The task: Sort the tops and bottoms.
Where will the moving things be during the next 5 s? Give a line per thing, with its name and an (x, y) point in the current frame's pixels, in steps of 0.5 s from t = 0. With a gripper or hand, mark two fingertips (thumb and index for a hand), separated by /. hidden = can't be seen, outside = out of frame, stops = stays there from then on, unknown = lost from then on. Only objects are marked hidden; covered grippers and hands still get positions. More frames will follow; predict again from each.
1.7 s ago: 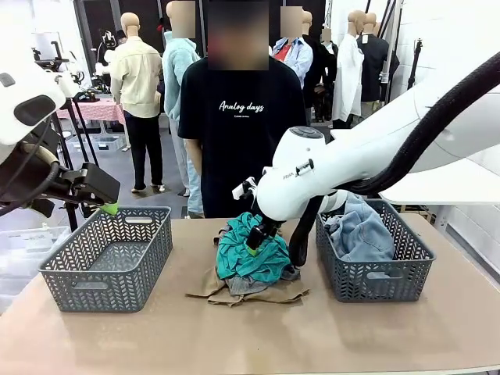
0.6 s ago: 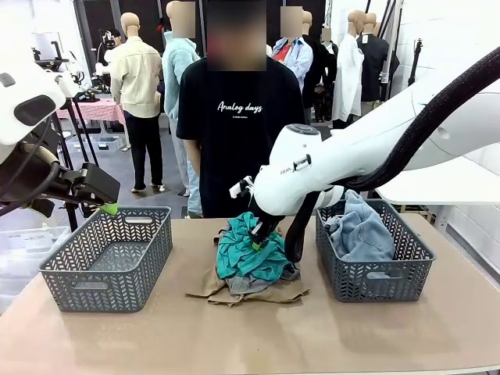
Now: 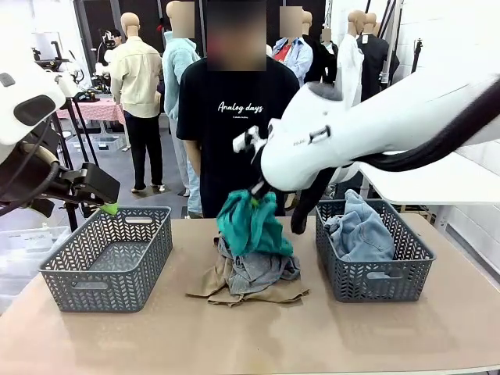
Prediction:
teal garment: (252, 224) (253, 206) (253, 188) (254, 170) (254, 170) (254, 170) (254, 170) (254, 170) (254, 170) (253, 171) (212, 173)
hand on the left: outside outside outside outside outside outside (152, 204)/(144, 206) (126, 179)/(119, 185) (129, 191)/(123, 206) (131, 190)/(125, 207) (130, 184)/(123, 200)
robot's right gripper: (256, 205)/(254, 206) (258, 135)/(256, 137) (258, 141)/(257, 143) (258, 140)/(257, 142) (258, 140)/(257, 142) (258, 140)/(257, 142) (258, 140)/(257, 142) (258, 140)/(257, 142) (258, 140)/(257, 142) (258, 140)/(257, 142) (222, 145)/(220, 147)

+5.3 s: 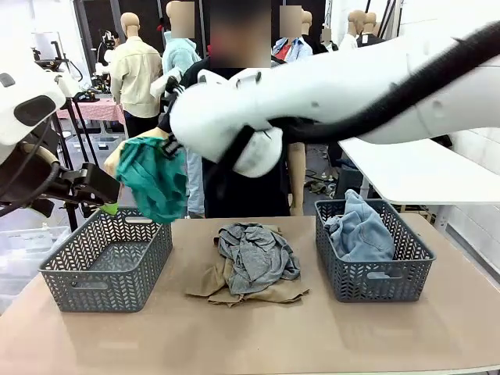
teal garment: (153, 177) (155, 173) (145, 182) (129, 203) (104, 228) (105, 241) (114, 246) (114, 251) stops
hand on the left: (127, 181)/(120, 197) (126, 177)/(119, 192) (129, 167)/(121, 180) (143, 155)/(136, 162) outside (202, 218)/(198, 223) stops
robot's right gripper: (165, 146)/(163, 148) (160, 143)/(159, 144) (153, 150)/(152, 151) (132, 175)/(131, 176) (111, 196)/(110, 197) (119, 211)/(116, 213) (131, 190)/(120, 200) (139, 181)/(122, 196) (138, 176)/(121, 191) (138, 176)/(121, 191) (188, 164)/(173, 182)

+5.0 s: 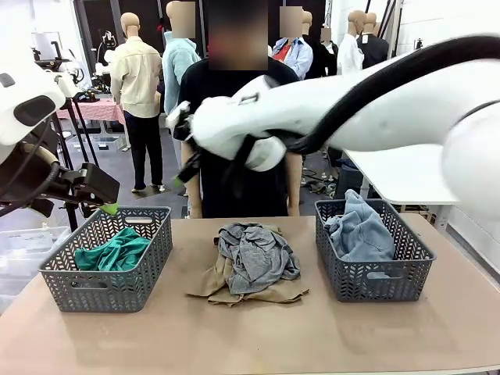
hand on the left: (201, 219)/(197, 223) (208, 220)/(203, 224) (218, 219)/(213, 224) (225, 219)/(220, 224) (225, 219)/(220, 224) (226, 219)/(221, 224) (227, 219)/(223, 224) outside outside outside outside
hand on the right: (289, 216)/(294, 223) (295, 216)/(300, 223) (305, 216)/(309, 222) (312, 215)/(316, 222) (313, 215)/(317, 222) (314, 214)/(318, 222) (315, 214)/(319, 221) outside outside outside outside
robot's left gripper: (111, 208)/(52, 209) (111, 208)/(52, 209) (111, 208)/(52, 209) (111, 208)/(52, 209) (111, 208)/(52, 209) (127, 209)/(72, 203) (192, 201)/(152, 189) (226, 217)/(192, 206) (236, 221)/(203, 212) (245, 217)/(212, 209) (258, 229)/(229, 222)
robot's right gripper: (188, 164)/(173, 182) (264, 163)/(249, 185) (323, 161)/(301, 179) (369, 184)/(342, 198) (382, 197)/(351, 208) stops

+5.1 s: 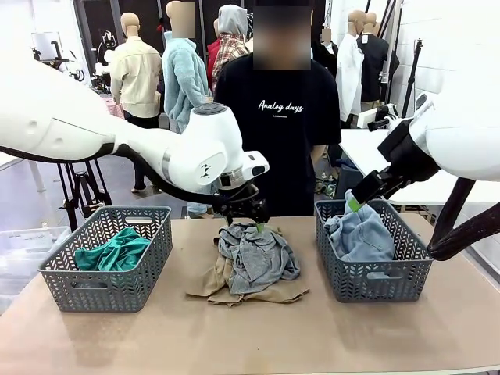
grey garment: (257, 258) (257, 258) (257, 258) (257, 259) (259, 259) (259, 256) (256, 243) (254, 232) (251, 222) (250, 216) (250, 216)
robot's left gripper: (260, 229)/(231, 223) (261, 237)/(233, 230) (263, 243)/(235, 237) (263, 251)/(242, 246) (258, 249)/(250, 247) (260, 236)/(258, 236) (253, 196)/(251, 196) (244, 164)/(242, 163) stops

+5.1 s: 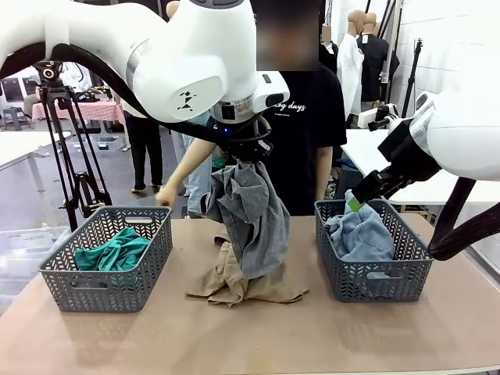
grey garment: (250, 216) (249, 216) (250, 216) (250, 216) (249, 213) (220, 196) (149, 172) (100, 177) (85, 194) (82, 210) (89, 227)
hand on the left: (171, 206)/(162, 207) (118, 167)/(110, 170) (119, 169)/(112, 180) (123, 173)/(115, 187) (126, 171)/(118, 185) (131, 168)/(124, 182) (132, 166)/(125, 180) (133, 166)/(127, 180) (143, 169)/(137, 181) (157, 173)/(154, 183) (201, 200)/(196, 207)
robot's left gripper: (245, 165)/(244, 164) (245, 165)/(244, 164) (245, 165)/(244, 164) (245, 165)/(244, 164) (245, 165)/(244, 164) (217, 145)/(216, 144) (143, 120)/(141, 120) (80, 121)/(78, 121) (78, 134)/(76, 134) (70, 156)/(68, 156) (81, 188)/(79, 188)

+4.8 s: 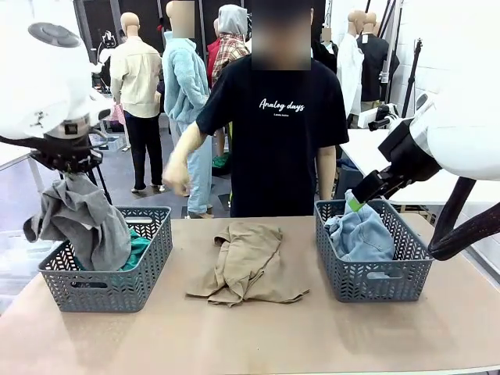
grey garment: (84, 223) (97, 234) (105, 242) (100, 246) stops
hand on the left: (186, 191)/(183, 196) (223, 215)/(215, 223) (226, 218)/(220, 224) (228, 217)/(223, 223) (230, 213)/(227, 219) outside outside outside outside outside outside
robot's left gripper: (71, 179)/(69, 179) (100, 200)/(99, 200) (117, 223)/(116, 224) (111, 239)/(109, 239) (118, 241)/(107, 243) (125, 232)/(97, 235) (129, 229)/(93, 233) (129, 230)/(93, 234) (129, 230)/(93, 234) (129, 230)/(93, 234) (156, 227)/(123, 221)

